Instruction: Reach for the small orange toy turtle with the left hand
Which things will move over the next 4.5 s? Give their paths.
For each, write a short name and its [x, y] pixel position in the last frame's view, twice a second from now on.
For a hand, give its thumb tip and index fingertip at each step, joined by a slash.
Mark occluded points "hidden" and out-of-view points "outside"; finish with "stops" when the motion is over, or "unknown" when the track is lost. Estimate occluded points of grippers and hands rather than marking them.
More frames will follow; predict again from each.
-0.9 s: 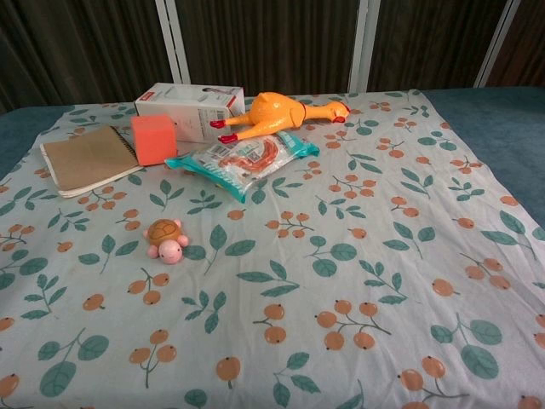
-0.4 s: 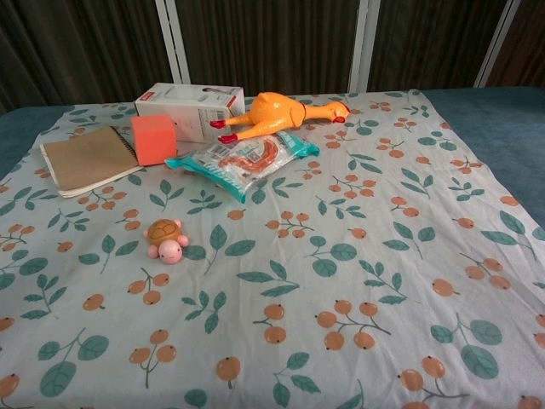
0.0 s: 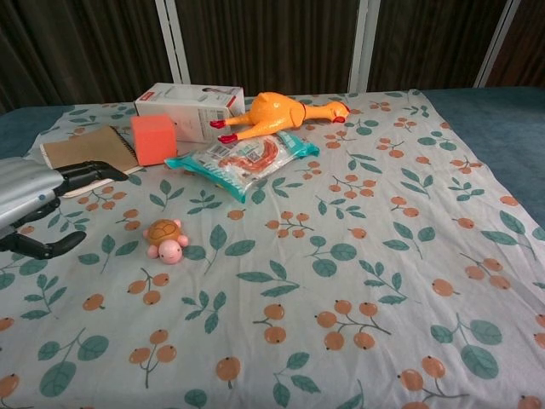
small orange toy turtle: [166, 240] [166, 240] [169, 245] [176, 247] [172, 237] [176, 240] [181, 249] [183, 248] [188, 250] [191, 252]
left robot hand: [84, 234]/[127, 178] [124, 254]/[163, 211] [144, 259]/[178, 226] [160, 257]/[186, 232] [160, 244]/[180, 223] [160, 244]/[186, 218] [165, 252]/[191, 228] [171, 251]/[188, 232] [169, 249]/[198, 207] [76, 255]/[125, 180]

